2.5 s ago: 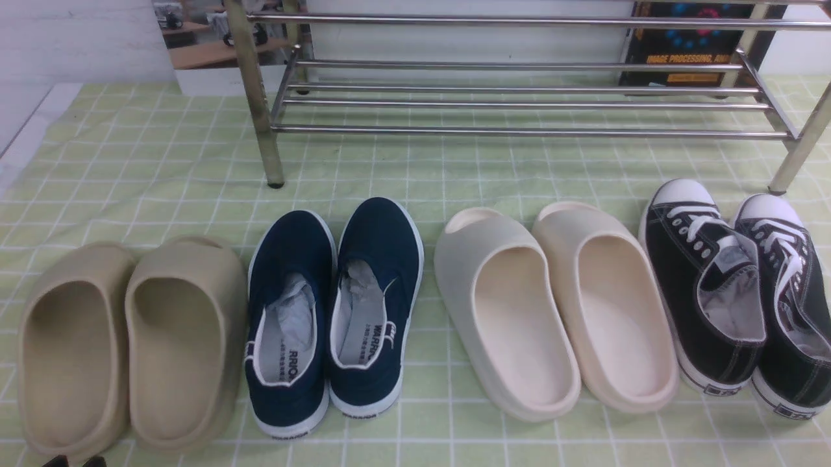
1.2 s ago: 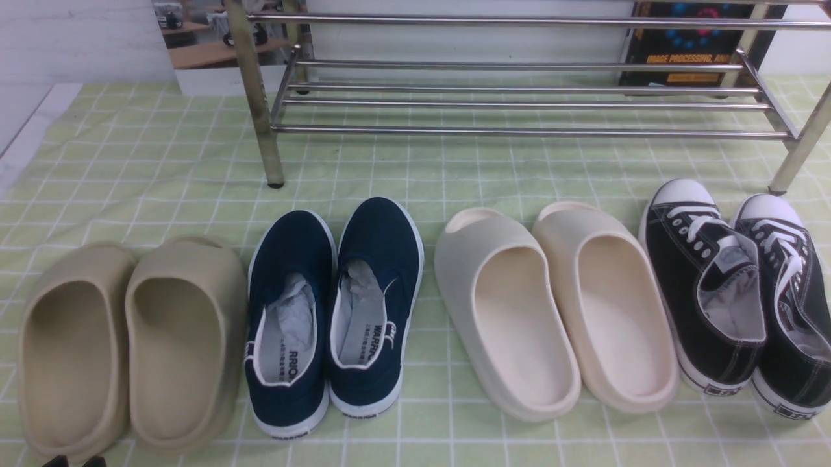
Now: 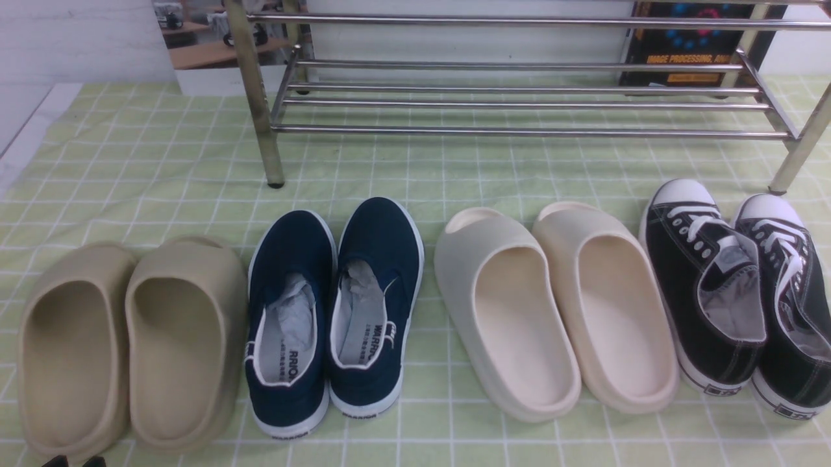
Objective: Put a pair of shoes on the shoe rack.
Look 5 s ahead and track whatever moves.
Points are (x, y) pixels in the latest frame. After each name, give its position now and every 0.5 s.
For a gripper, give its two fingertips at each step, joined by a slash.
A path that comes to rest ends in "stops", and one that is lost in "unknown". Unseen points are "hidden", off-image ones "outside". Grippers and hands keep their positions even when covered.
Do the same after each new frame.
black lace-up sneaker: (702, 288) (702, 288) (695, 264) (678, 203) (660, 143) (634, 113) (604, 91) (597, 87) stops
robot's right gripper: outside (815, 298)/(819, 298) (676, 312)/(722, 303) (686, 297)/(688, 296) (655, 165)/(657, 164) (593, 99)/(600, 97) (618, 33)/(682, 19) (677, 143)/(677, 143) (652, 141)/(652, 141) (740, 231)/(798, 223) (764, 319)/(790, 318)

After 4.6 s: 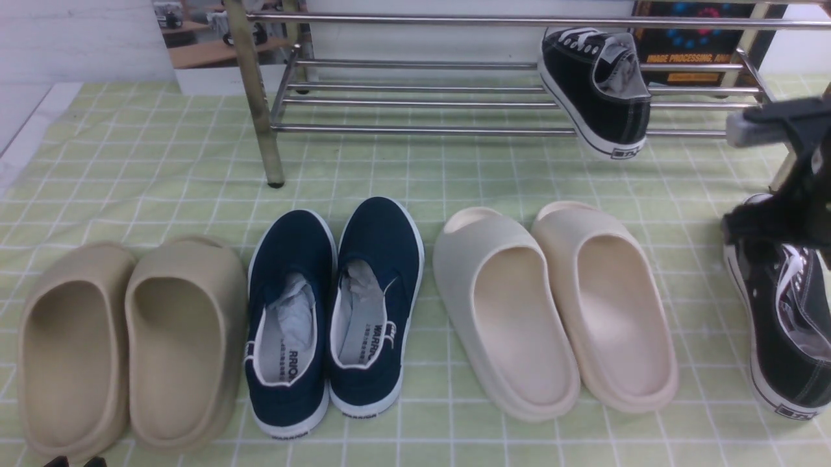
black lace-up sneaker: (783, 306) (783, 309) (732, 198) (692, 109) (689, 105) (687, 101) stops
robot's right gripper: (741, 270)/(816, 263) (773, 316)/(782, 316) (732, 151)/(741, 150) (678, 111)/(685, 110) (662, 83)/(707, 76) (730, 208)/(730, 208) (701, 181)/(701, 181) (724, 152)/(768, 142) outside outside outside

